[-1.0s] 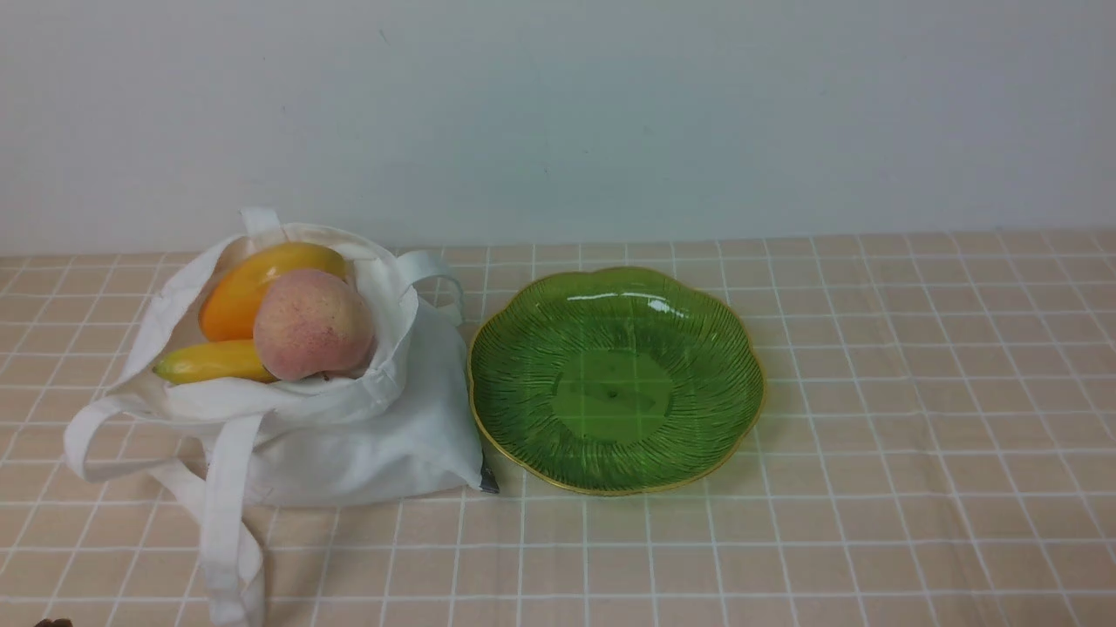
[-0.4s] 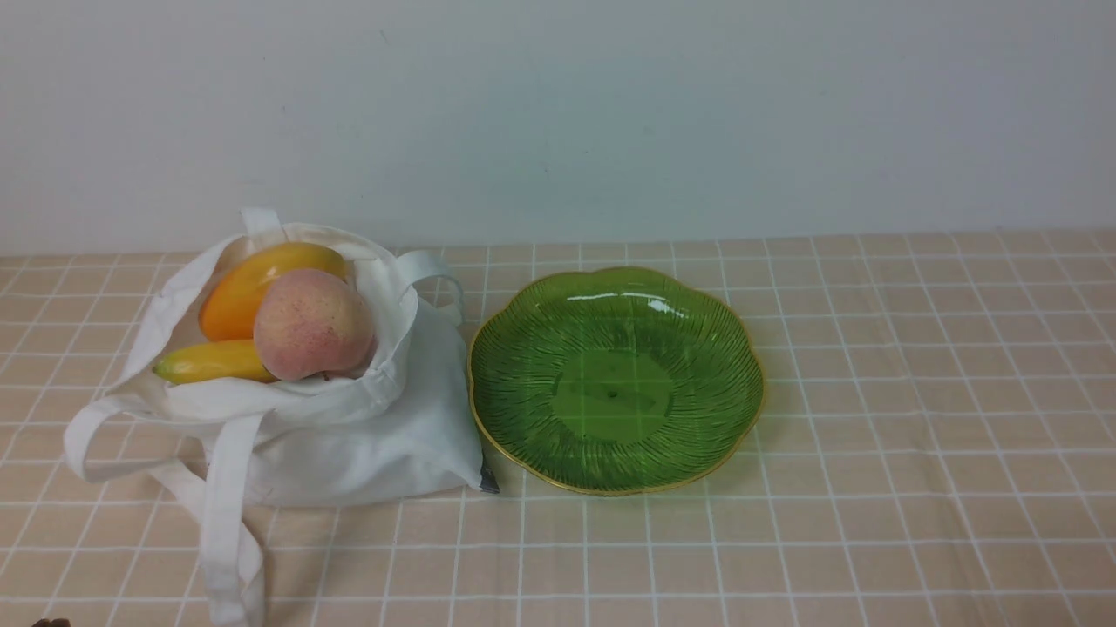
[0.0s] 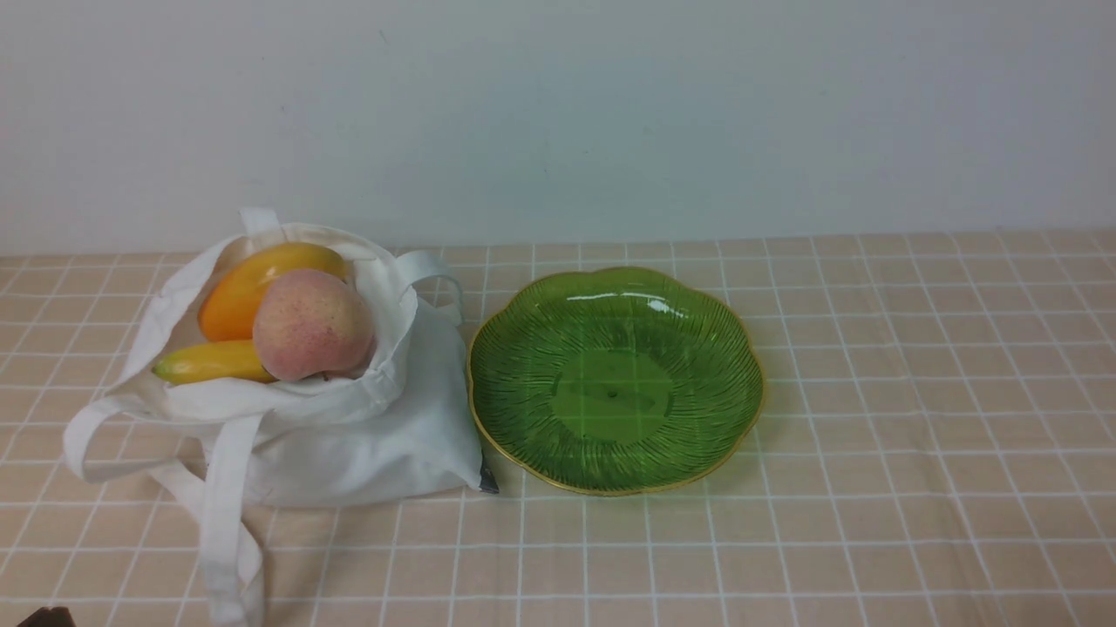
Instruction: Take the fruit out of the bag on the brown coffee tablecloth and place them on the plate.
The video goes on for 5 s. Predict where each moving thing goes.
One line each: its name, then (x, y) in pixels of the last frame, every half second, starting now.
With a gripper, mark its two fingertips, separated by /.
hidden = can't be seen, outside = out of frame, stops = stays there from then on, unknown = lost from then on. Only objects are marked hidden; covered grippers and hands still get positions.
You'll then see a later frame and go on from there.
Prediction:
pink peach: (312, 326) (312, 326) (312, 326) (312, 326) (312, 326) (319, 330) (410, 270) (537, 362) (579, 418) (568, 415) (561, 406)
robot's left gripper: outside outside (10, 418)/(10, 418) (158, 314)/(187, 313) (225, 294)/(318, 302) (283, 301)/(361, 307) (319, 208)/(398, 230) (569, 324)/(639, 352) (572, 364)/(651, 386) (445, 142)/(456, 144) (138, 157)/(138, 157)

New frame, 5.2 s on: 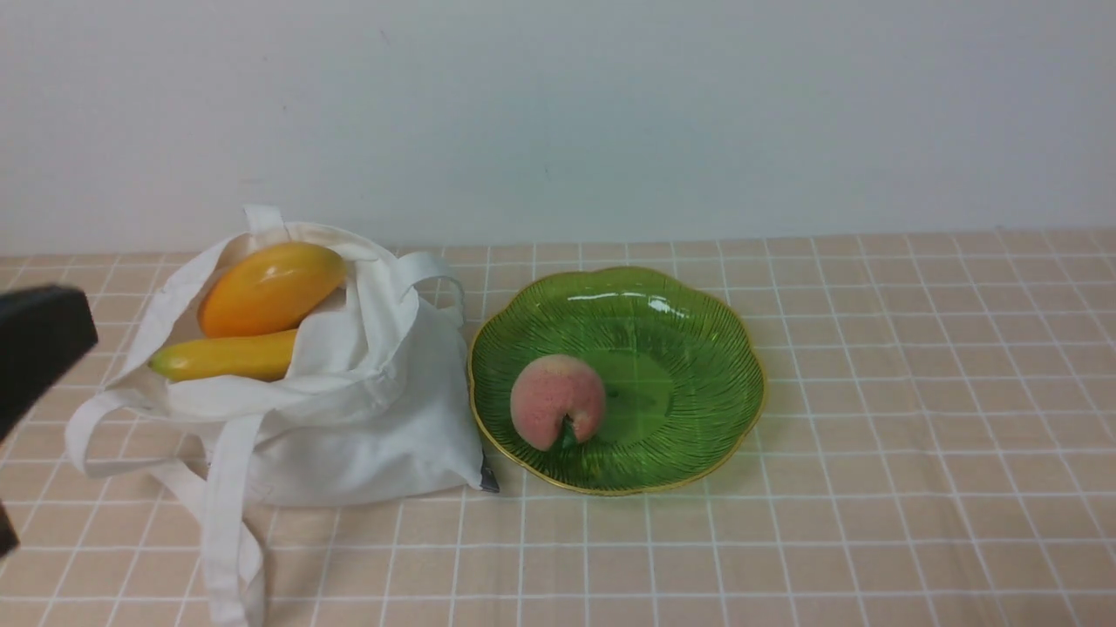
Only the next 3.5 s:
robot's left gripper: (73, 310)/(73, 310) outside outside outside stops

